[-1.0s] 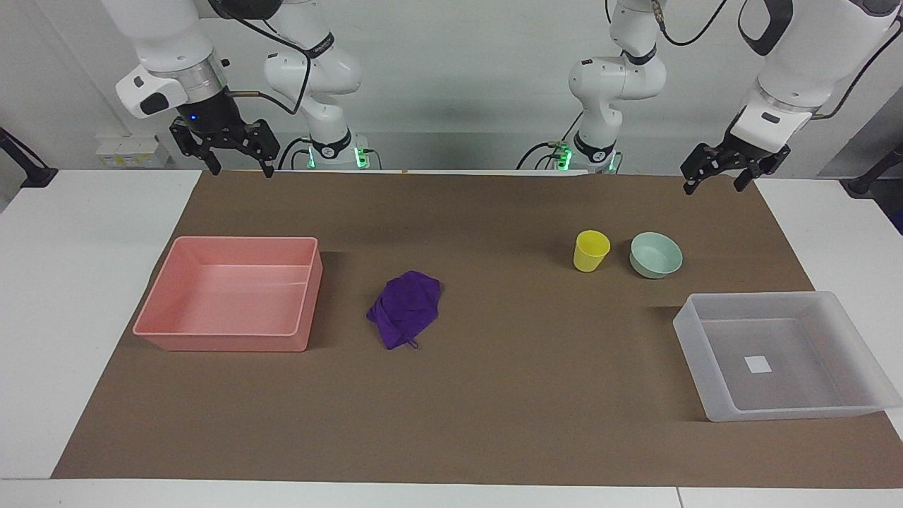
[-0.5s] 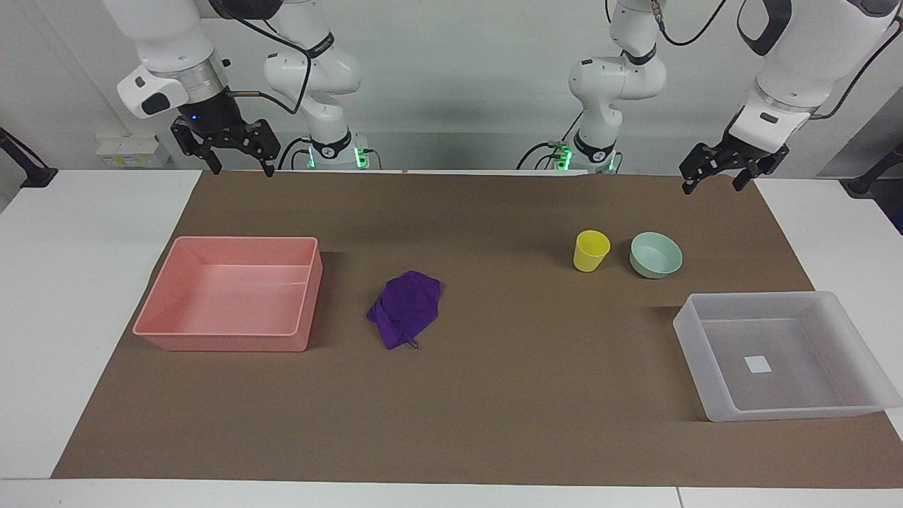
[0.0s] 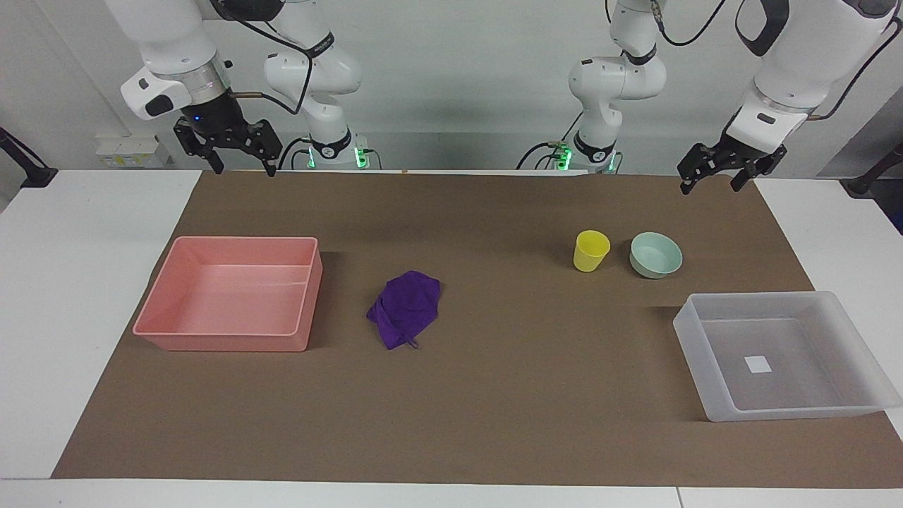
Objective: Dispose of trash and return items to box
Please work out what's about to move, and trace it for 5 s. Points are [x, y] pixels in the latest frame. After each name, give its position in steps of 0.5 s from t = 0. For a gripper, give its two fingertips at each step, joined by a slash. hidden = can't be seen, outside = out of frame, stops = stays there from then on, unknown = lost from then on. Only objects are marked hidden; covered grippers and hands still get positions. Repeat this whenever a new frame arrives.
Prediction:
purple cloth: [405, 308] [405, 308] [405, 308] [405, 308] [405, 309] [404, 308] [388, 294] [332, 251] [261, 260] [256, 290] [265, 296]
pale green bowl: [656, 255] [656, 255] [656, 255] [656, 255] [656, 254] [666, 238] [726, 235] [786, 302] [776, 338] [757, 358] [752, 360]
robot's left gripper: [686, 191]/[733, 187] [687, 190]/[733, 186] [687, 202]/[725, 197] [664, 231]/[695, 229] [650, 242]/[671, 241] [667, 239]/[668, 239] [737, 229]/[738, 229] [812, 297]/[813, 296] [791, 337]/[792, 337] [780, 342]/[791, 339] [758, 269]/[791, 264]
robot's right gripper: [221, 170]/[270, 172] [237, 187]/[285, 188] [305, 260]/[349, 258] [363, 289]/[403, 284] [378, 305]/[416, 300] [392, 307]/[404, 305] [383, 289]/[387, 288] [327, 241]/[330, 241] [239, 248]/[242, 248] [247, 284]/[250, 283] [238, 285]/[261, 285]

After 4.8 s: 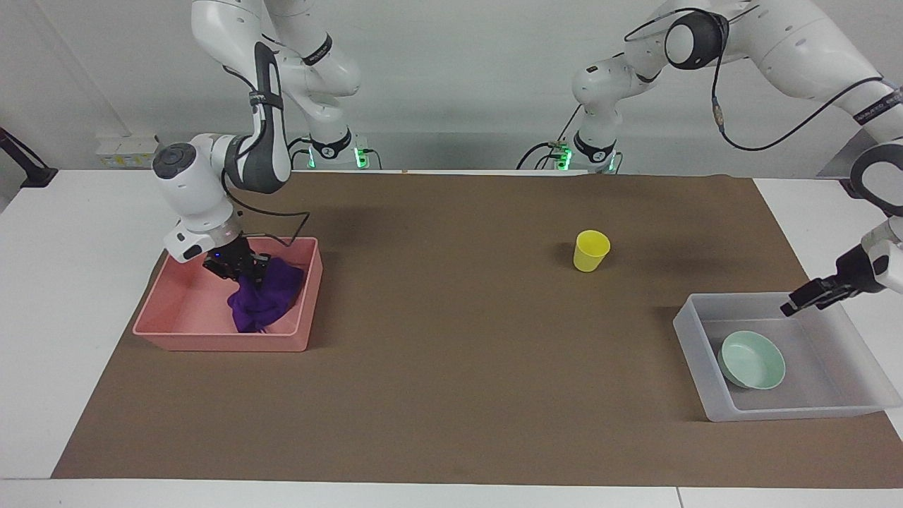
yellow cup: [591, 251] [591, 251] [591, 251] [593, 251] [620, 245] [714, 254] [769, 313] [750, 341] stops
robot's left gripper: [787, 313]/[816, 306] [669, 233]/[706, 231] [596, 239]/[629, 238] [597, 244]/[609, 244] [627, 244]/[628, 244] [742, 232]/[743, 232] [778, 309]/[779, 309] [756, 328]/[761, 325] [775, 316]/[804, 299] [720, 250]/[762, 239] [722, 251]/[762, 239]
robot's right gripper: [247, 286]/[257, 285] [228, 281]/[269, 280] [273, 253]/[314, 256] [242, 196]/[289, 200] [188, 150]/[237, 156] [200, 160]/[248, 165] [199, 161]/[247, 167] [193, 163]/[241, 168] [203, 164]/[252, 168] stops

